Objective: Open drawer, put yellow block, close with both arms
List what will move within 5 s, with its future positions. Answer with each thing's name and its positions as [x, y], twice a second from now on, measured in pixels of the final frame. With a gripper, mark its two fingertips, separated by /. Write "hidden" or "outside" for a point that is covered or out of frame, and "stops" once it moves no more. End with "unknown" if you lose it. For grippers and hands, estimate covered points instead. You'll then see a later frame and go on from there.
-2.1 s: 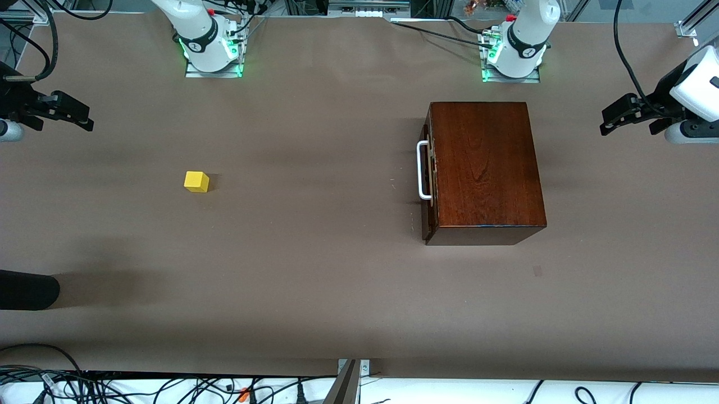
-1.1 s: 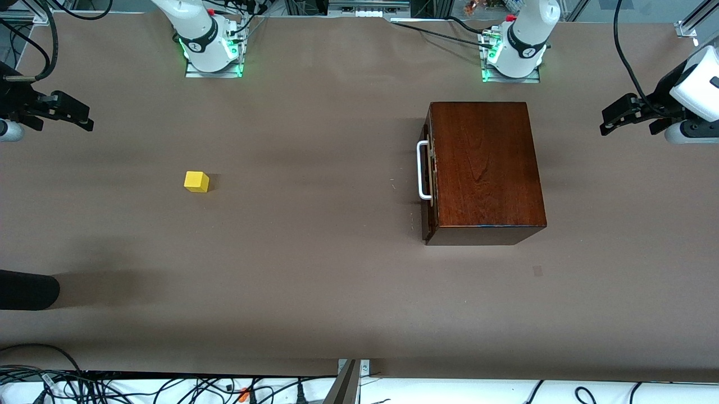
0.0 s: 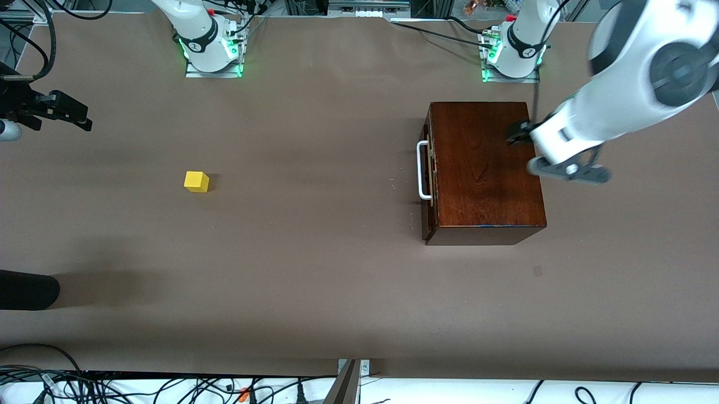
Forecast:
wooden drawer with white handle: [471, 172] [471, 172] [471, 172] [471, 172] [471, 172] [470, 172] [468, 172] [462, 172] [458, 172] [449, 172] [448, 172]
robot's left gripper: [511, 141]/[552, 149] [421, 160]/[458, 162] [398, 166]/[432, 166] [394, 174]/[425, 174] [395, 178]/[425, 177] [394, 180]/[424, 179] [390, 181]/[420, 180] [379, 182]/[410, 181] [374, 183]/[405, 181] [365, 182]/[396, 181] [363, 183]/[394, 181]

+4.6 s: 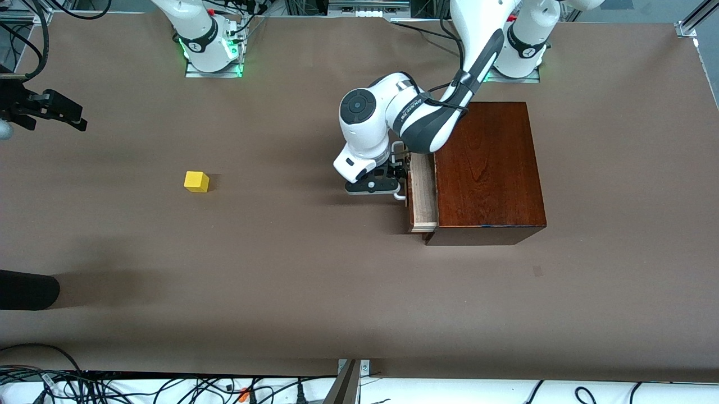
yellow block: [197, 182] [197, 182] [197, 182] [197, 182] [197, 182] [197, 182] [197, 182] [190, 179] [170, 169] [149, 159] [148, 149]
robot's left gripper: [364, 182]/[395, 181] [363, 183]/[394, 181] [362, 183]/[394, 181] [355, 180]/[386, 179] [356, 178]/[387, 177] [356, 166]/[388, 163] [401, 164]/[440, 160] [493, 155]/[538, 154] [578, 143]/[625, 146] [596, 128]/[642, 132] [591, 131]/[636, 136]
robot's right gripper: [36, 126]/[83, 127] [36, 126]/[83, 127] [71, 130]/[116, 132] [87, 136]/[131, 137] [104, 153]/[145, 153] [144, 177]/[179, 176] [171, 178]/[201, 177] [181, 181]/[209, 181] [187, 186]/[207, 185] [164, 183]/[182, 182] [126, 152]/[149, 151]

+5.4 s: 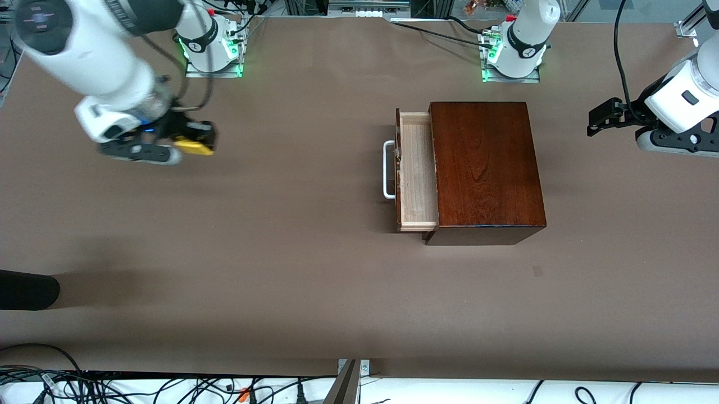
yellow block: [195, 141] [294, 124] [359, 125] [388, 134] [416, 144] [417, 155] stops
robot's left gripper: [590, 131]/[635, 136] [589, 131]/[634, 136] [587, 131]/[632, 136] [584, 130]/[629, 136] [580, 130]/[625, 136] [580, 130]/[625, 136] [580, 130]/[626, 136] [580, 129]/[626, 136] [579, 126]/[624, 133] [536, 111]/[578, 128] [461, 100]/[487, 130]
robot's right gripper: [192, 143]/[215, 147] [286, 124]/[303, 136] [352, 120]/[360, 140] [396, 124]/[397, 144] [410, 141]/[411, 158] [412, 153]/[412, 169] [416, 150]/[416, 171] [411, 141]/[409, 171] [372, 120]/[374, 155] [277, 107]/[299, 142] [151, 112]/[190, 133]

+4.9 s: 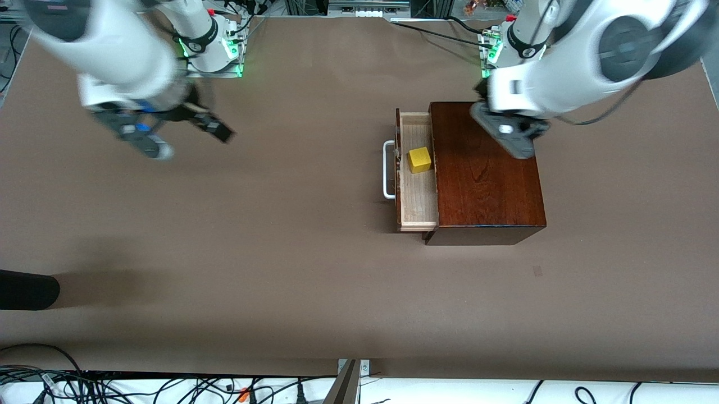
wooden drawer with white handle: [438, 172] [438, 172] [438, 172] [438, 172] [454, 172] [469, 172] stops
robot's left gripper: [481, 102]/[511, 130] [398, 102]/[412, 137] [373, 132]/[371, 163] [380, 149]/[374, 178] [391, 150]/[384, 179] [412, 154]/[407, 184] [414, 156]/[409, 186] [397, 141]/[399, 173] [456, 126]/[479, 156] [541, 133]/[579, 155] [607, 140]/[654, 150]
robot's right gripper: [187, 110]/[223, 136] [74, 121]/[116, 133] [48, 138]/[91, 142] [55, 143]/[98, 145] [56, 143]/[99, 145] [53, 144]/[97, 147] stops

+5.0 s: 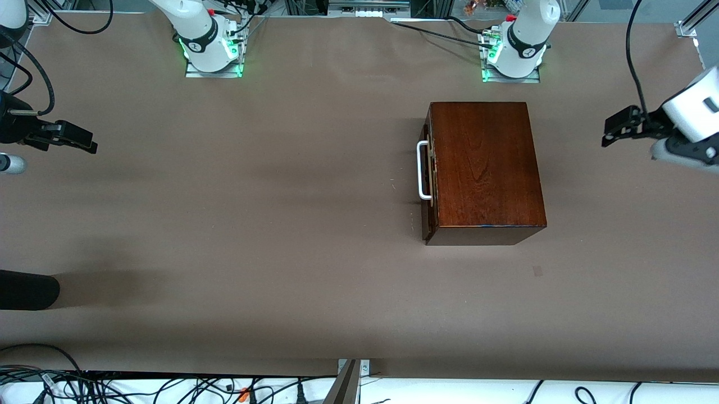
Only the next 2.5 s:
robot's left gripper: [605, 142]/[652, 153] [615, 130]/[663, 131] [607, 132]/[653, 131] stops

